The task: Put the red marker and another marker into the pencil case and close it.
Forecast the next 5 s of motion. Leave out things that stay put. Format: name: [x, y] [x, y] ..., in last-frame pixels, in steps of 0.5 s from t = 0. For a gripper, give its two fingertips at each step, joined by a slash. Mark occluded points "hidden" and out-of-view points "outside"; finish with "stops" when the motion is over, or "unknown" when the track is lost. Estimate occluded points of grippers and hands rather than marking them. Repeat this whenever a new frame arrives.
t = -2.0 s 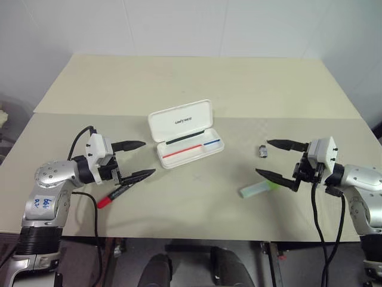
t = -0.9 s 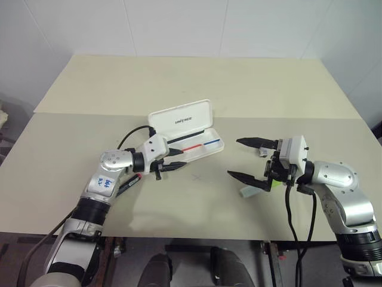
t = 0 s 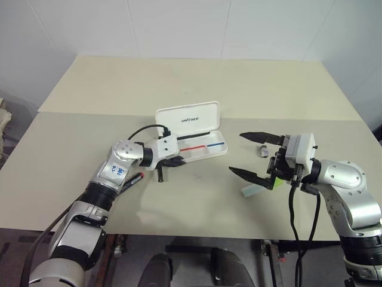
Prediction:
white pencil case: [191, 133] [205, 160] [204, 162] [204, 161] [205, 161] [203, 161] [205, 161] stops
red and black marker: [122, 189] hidden hidden hidden hidden [117, 187] [120, 186] [122, 185] [135, 177] [176, 161] [200, 166]
left gripper: [184, 158]/[186, 163] [188, 186]/[189, 190] [188, 188]/[189, 193] [186, 182]/[187, 198] [171, 176]/[175, 202] [129, 170]/[142, 191] [120, 172]/[133, 189] [120, 176]/[129, 186] [138, 174]/[142, 180] [178, 157]/[181, 166] [201, 160]/[204, 172]
right gripper: [239, 135]/[229, 167] [245, 141]/[236, 172] [246, 143]/[236, 174] [244, 143]/[233, 173] [235, 145]/[225, 175] [232, 147]/[224, 177] [236, 153]/[233, 185] [237, 156]/[238, 188] [236, 154]/[235, 187] [242, 155]/[236, 187] [254, 157]/[242, 188]

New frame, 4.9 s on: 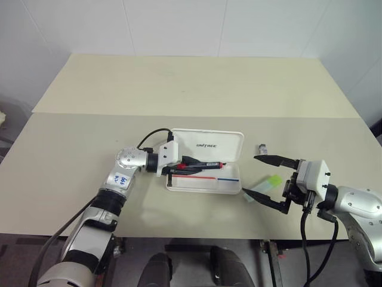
white pencil case: [206, 161] [206, 161] [203, 160] [201, 160] [200, 160] [202, 160] [197, 160] stops
red and black marker: [200, 166] [199, 166] [198, 166] [196, 165] [195, 165] [196, 165] [192, 166] stops
highlighter with green cap: [263, 188] [263, 188] [261, 188] [260, 187] [258, 186] [261, 185] [252, 170] [198, 169] [190, 177] [186, 183] [186, 183]
small gray eraser: [263, 150] [263, 150] [261, 149] [260, 148] [257, 148] [258, 148] [254, 146] [258, 146] [257, 146] [256, 146] hidden
left gripper: [200, 161]/[202, 170] [207, 154]/[208, 180] [182, 161]/[184, 190] [159, 167]/[161, 199] [152, 166]/[157, 199] [151, 163]/[157, 194] [149, 164]/[154, 194] [134, 172]/[140, 200] stops
right gripper: [254, 157]/[242, 188] [257, 157]/[242, 188] [250, 163]/[249, 193] [244, 172]/[253, 197] [248, 178]/[255, 193] [254, 182]/[260, 192] [246, 163]/[249, 178] [193, 164]/[195, 176] [188, 170]/[187, 183] [183, 176]/[181, 189] [175, 162]/[172, 186]

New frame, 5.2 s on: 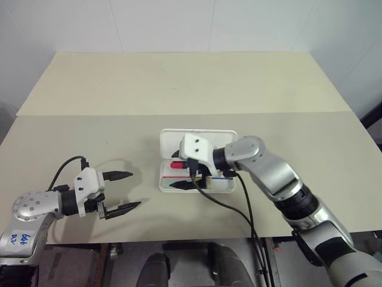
small gray eraser: hidden [257, 147] [252, 146] [251, 146] [250, 145] [249, 153] [236, 172] [221, 182] stops
left gripper: [133, 174]/[141, 202] [139, 170]/[148, 198] [150, 156]/[161, 183] [158, 149]/[171, 177] [161, 149]/[174, 176] [162, 148]/[176, 176] [163, 152]/[175, 179] [162, 155]/[174, 183] [163, 153]/[175, 182] [162, 153]/[172, 178] [160, 151]/[164, 163]
right gripper: [171, 157]/[169, 185] [229, 164]/[220, 188] [259, 150]/[239, 160] [254, 148]/[239, 152] [252, 144]/[242, 146] [250, 151]/[245, 154] [235, 168]/[233, 175] [219, 177]/[217, 186] [216, 170]/[217, 189] [229, 158]/[228, 188] [253, 149]/[248, 179]

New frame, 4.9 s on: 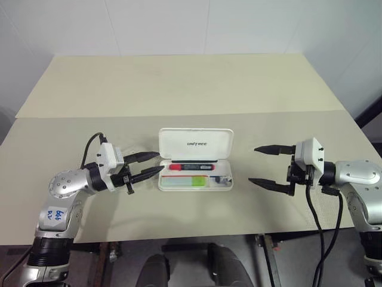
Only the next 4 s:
white pencil case: [196, 159] [197, 159] [198, 159] [200, 162] [201, 172] [201, 174] stops
left gripper: [159, 154]/[164, 166] [161, 143]/[164, 151] [163, 132]/[165, 135] [164, 134]/[165, 137] [180, 158]/[180, 160] [192, 171]/[192, 173] [196, 176]/[196, 179] [175, 157]/[176, 161] [139, 146]/[152, 170]
right gripper: [254, 149]/[248, 179] [252, 149]/[246, 178] [250, 148]/[244, 177] [250, 149]/[244, 178] [253, 150]/[244, 178] [251, 144]/[240, 173] [245, 152]/[233, 181] [245, 157]/[233, 184] [247, 130]/[235, 156]

